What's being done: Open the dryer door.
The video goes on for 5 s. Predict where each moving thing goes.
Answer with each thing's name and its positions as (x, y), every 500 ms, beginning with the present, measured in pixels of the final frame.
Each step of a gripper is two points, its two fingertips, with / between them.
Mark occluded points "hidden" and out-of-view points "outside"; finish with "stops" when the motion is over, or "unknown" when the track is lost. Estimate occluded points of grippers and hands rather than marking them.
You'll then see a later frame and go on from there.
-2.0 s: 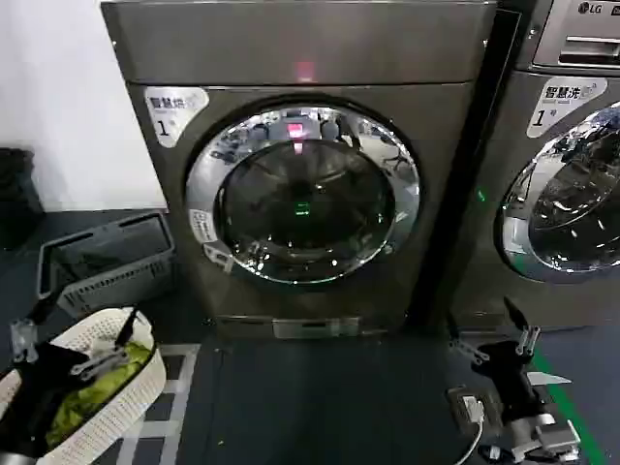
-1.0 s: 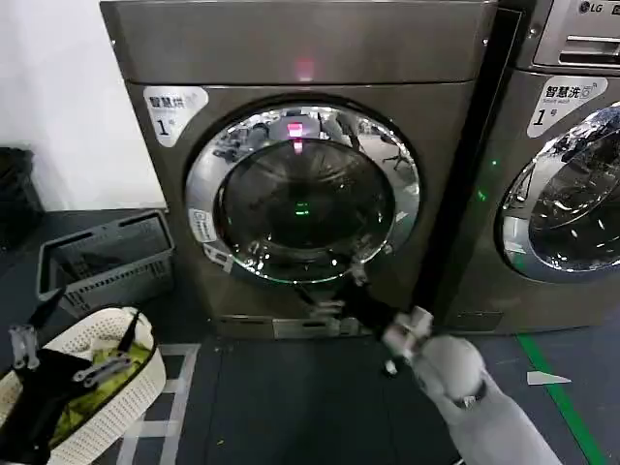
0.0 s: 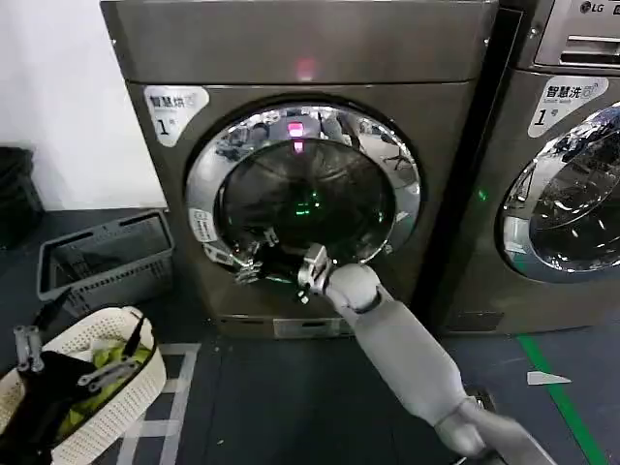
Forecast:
round chrome and glass dryer door: (303, 194) (303, 194) (302, 200) (301, 208) (302, 222) (310, 243) (330, 263) (357, 278) (383, 287) (409, 295) (428, 297)
left gripper: (72, 287)/(144, 315) (74, 286)/(146, 317) (72, 285)/(143, 315) (68, 285)/(139, 310) (66, 284)/(135, 307) (97, 284)/(156, 310) (164, 288)/(208, 322) (228, 297)/(259, 342) (284, 315)/(309, 368) (334, 329)/(354, 391) (360, 334)/(378, 399)
right gripper: (217, 264)/(248, 229) (199, 262)/(229, 228) (199, 280)/(224, 240) (202, 303)/(221, 255) (215, 333)/(227, 276) (251, 383)/(256, 317) (309, 422)/(305, 348) (341, 434)/(333, 357) outside outside outside

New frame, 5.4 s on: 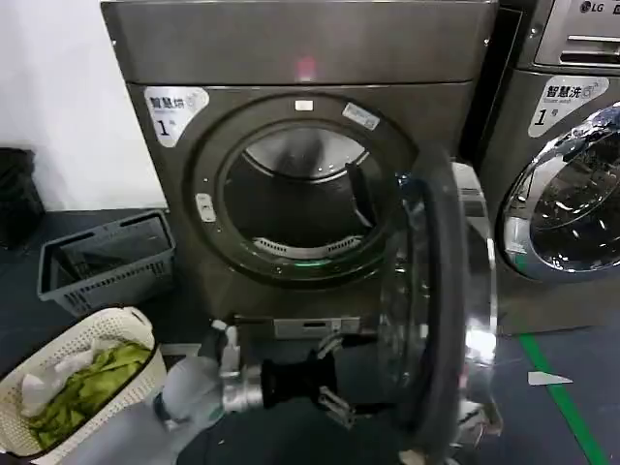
round chrome and glass dryer door: (444, 298) (476, 289) (508, 279) (527, 261) (530, 243) (531, 238) stops
left gripper: (380, 337)/(397, 405) (433, 321)/(452, 386) (486, 306)/(507, 366) (526, 280)/(554, 335) (529, 255)/(560, 303) (523, 251)/(554, 297) (524, 248)/(558, 298) (437, 254)/(463, 312) (303, 302)/(313, 361) (185, 327)/(188, 381) (100, 355)/(102, 407)

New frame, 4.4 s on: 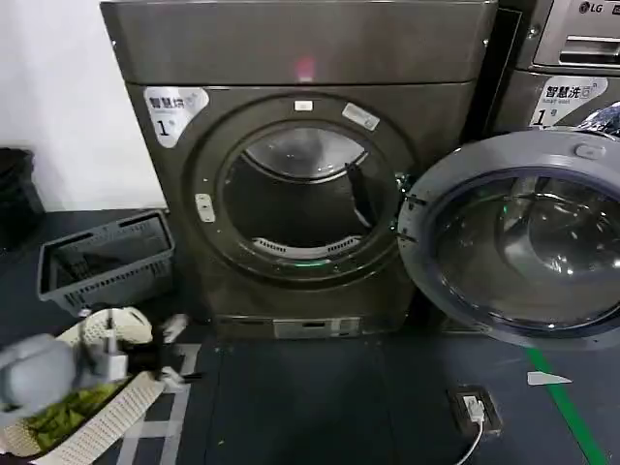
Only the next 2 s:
left gripper: (203, 321)/(206, 375) (110, 354)/(113, 405) (58, 363)/(57, 413) (25, 367)/(25, 411) (12, 369)/(16, 407)

